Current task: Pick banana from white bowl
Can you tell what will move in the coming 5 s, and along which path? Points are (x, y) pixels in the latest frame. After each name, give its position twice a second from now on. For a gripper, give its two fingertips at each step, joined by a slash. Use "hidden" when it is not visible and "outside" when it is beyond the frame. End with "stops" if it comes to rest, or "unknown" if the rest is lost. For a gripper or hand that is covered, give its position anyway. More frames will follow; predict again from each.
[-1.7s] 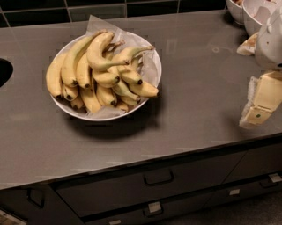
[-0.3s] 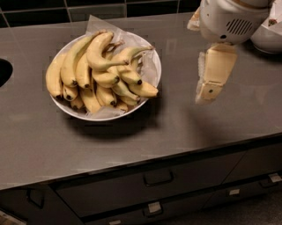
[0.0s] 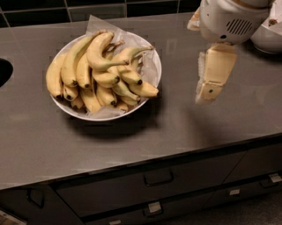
robot gripper with beige fingers: (200, 102)/(189, 28) (176, 89)/(164, 14) (157, 83)/(148, 9) (141, 80)/(137, 9) (124, 78)/(125, 11) (114, 77)/(118, 16) (104, 76)/(111, 21) (99, 77)/(108, 27) (97, 75)/(110, 29) (90, 71)/(105, 29) (86, 71)/(104, 32)

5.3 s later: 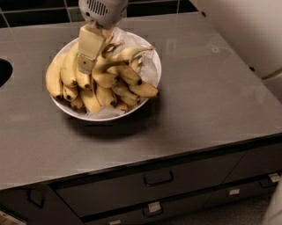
curved yellow banana: (100, 52) (100, 52) (100, 52) (100, 52) (100, 52) (100, 52) (100, 52) (100, 53) (100, 53) (98, 49) (95, 37)
robot gripper with beige fingers: (84, 73)/(104, 35) (85, 74)/(107, 39) (86, 76)/(109, 43) (87, 77)/(110, 43) (85, 74)/(108, 42) (84, 75)/(105, 43) (84, 76)/(103, 45) (88, 75)/(106, 49) (91, 74)/(105, 56) (94, 71)/(104, 57) (99, 60)/(108, 46)

